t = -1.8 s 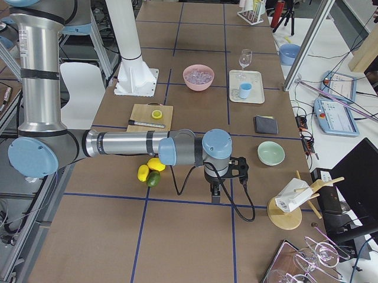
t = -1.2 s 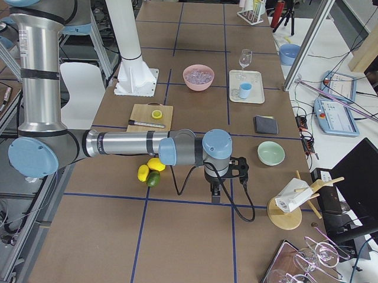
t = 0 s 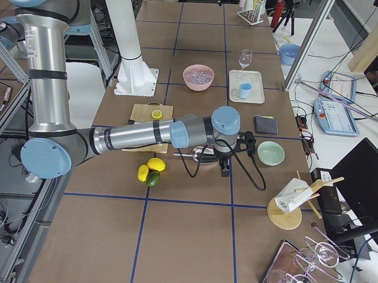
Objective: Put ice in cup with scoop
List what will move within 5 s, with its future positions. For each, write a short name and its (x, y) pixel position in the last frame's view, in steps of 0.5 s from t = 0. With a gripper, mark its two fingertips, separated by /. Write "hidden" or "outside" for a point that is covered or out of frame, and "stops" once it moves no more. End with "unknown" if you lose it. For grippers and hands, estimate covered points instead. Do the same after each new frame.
metal scoop: (203, 154) (203, 154) (203, 154) (203, 154) (203, 154) (203, 154) (203, 154) (206, 150) (210, 142) (215, 131) (220, 115)
robot's left gripper: (227, 5)/(220, 8) (227, 15)/(217, 18) (227, 23)/(216, 25) (227, 29)/(217, 32) stops
robot's right gripper: (221, 148)/(224, 168) (216, 128)/(217, 144) (202, 127)/(201, 142) (191, 141)/(189, 156) (185, 145)/(184, 160) (183, 147)/(183, 161) (183, 152)/(182, 162) (182, 155)/(182, 158) (188, 146)/(188, 149) (194, 134)/(194, 137) (202, 118)/(203, 121)

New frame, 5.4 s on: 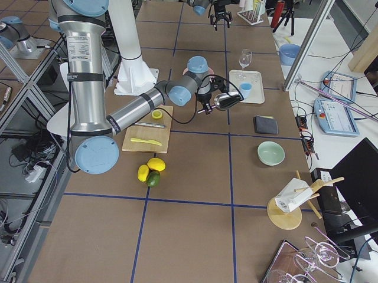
metal scoop: (224, 101) (225, 98) (223, 93) (219, 85) (217, 84) (214, 83) (212, 82) (209, 81) (206, 79) (204, 79) (203, 79)
robot's left gripper: (228, 29)/(216, 31) (228, 29)/(217, 31) (228, 30)/(216, 32) (227, 32)/(215, 34) (223, 43)/(211, 46) (212, 58)/(200, 61) (207, 63)/(194, 65) (203, 68)/(190, 69) (201, 71)/(189, 72) (204, 70)/(192, 71) (205, 70)/(193, 71)
robot's right gripper: (208, 110)/(209, 112) (212, 108)/(214, 110) (208, 100)/(211, 101) (210, 92)/(213, 93) (208, 93)/(212, 93) (207, 92)/(211, 92) (205, 90)/(209, 90) (203, 89)/(206, 89) (201, 88)/(205, 87) stops

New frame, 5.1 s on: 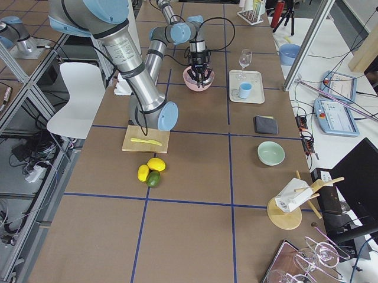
robot's right gripper: (199, 87)/(202, 87) (197, 82)/(200, 81) (194, 82)/(197, 81) (195, 81)/(198, 80) (197, 79)/(201, 78) (199, 79)/(203, 79) (199, 79)/(202, 79) (198, 79)/(201, 78) (199, 79)/(202, 79) (200, 80)/(203, 79) (201, 84)/(205, 83)

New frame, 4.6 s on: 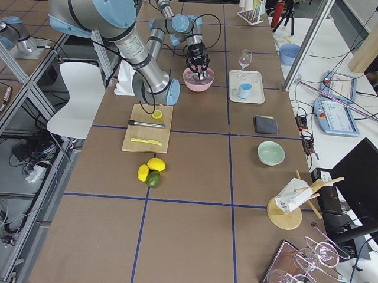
metal scoop: (199, 76) (200, 77) (201, 79) (204, 82) (205, 83) (206, 82) (207, 82) (208, 82) (210, 80) (213, 76) (219, 78)
robot's left gripper: (204, 70)/(191, 71) (204, 70)/(191, 71) (204, 70)/(192, 71) (204, 70)/(192, 70) (205, 69)/(192, 70) (206, 69)/(193, 70) (206, 69)/(194, 69) (206, 69)/(194, 69) (206, 69)/(194, 69) (211, 66)/(198, 68) (223, 56)/(211, 59)
robot's right gripper: (200, 80)/(204, 79) (202, 84)/(205, 83) (204, 89)/(207, 88) (206, 93)/(209, 92) (207, 94)/(210, 94) (207, 94)/(211, 93) (208, 93)/(211, 93) (208, 93)/(211, 93) (210, 89)/(214, 89) stops

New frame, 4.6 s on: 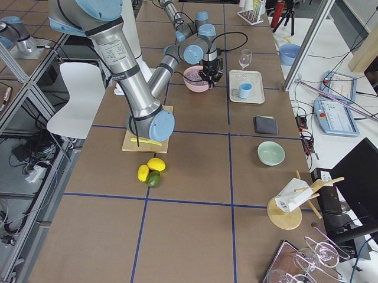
metal scoop: (213, 75) (220, 78) (228, 81) (236, 85) (239, 85) (239, 84) (238, 82) (238, 82) stops
robot's left gripper: (212, 65)/(200, 67) (225, 53)/(213, 57) (236, 40)/(226, 45) (245, 25)/(235, 32) (246, 19)/(238, 26) (245, 16)/(238, 23) stops
robot's right gripper: (210, 86)/(213, 87) (211, 87)/(214, 88) (214, 92)/(217, 93) (221, 95)/(224, 96) (226, 97)/(228, 99) (224, 92)/(226, 94) (223, 86)/(226, 87) (223, 85)/(225, 86) (222, 83)/(225, 84) stops

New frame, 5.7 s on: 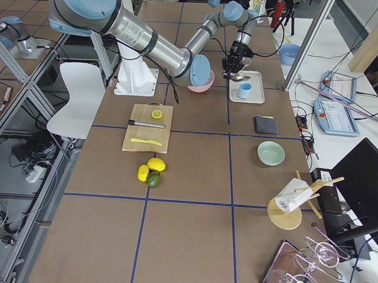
metal scoop: (238, 77) (235, 82) (233, 86) (230, 91) (226, 108) (221, 125) (217, 137) (211, 142) (206, 146) stops
robot's left gripper: (246, 16)/(238, 22) (249, 12)/(241, 19) (249, 8)/(242, 15) (250, 3)/(242, 10) outside/(244, 5) stops
robot's right gripper: (224, 79)/(227, 80) (219, 82)/(222, 84) (214, 89)/(217, 91) (211, 102)/(214, 104) (202, 114)/(204, 116) (197, 127)/(198, 130) (192, 146)/(193, 149) (187, 144)/(187, 147) (185, 147)/(184, 151) (183, 146)/(183, 149) (185, 140)/(184, 151)

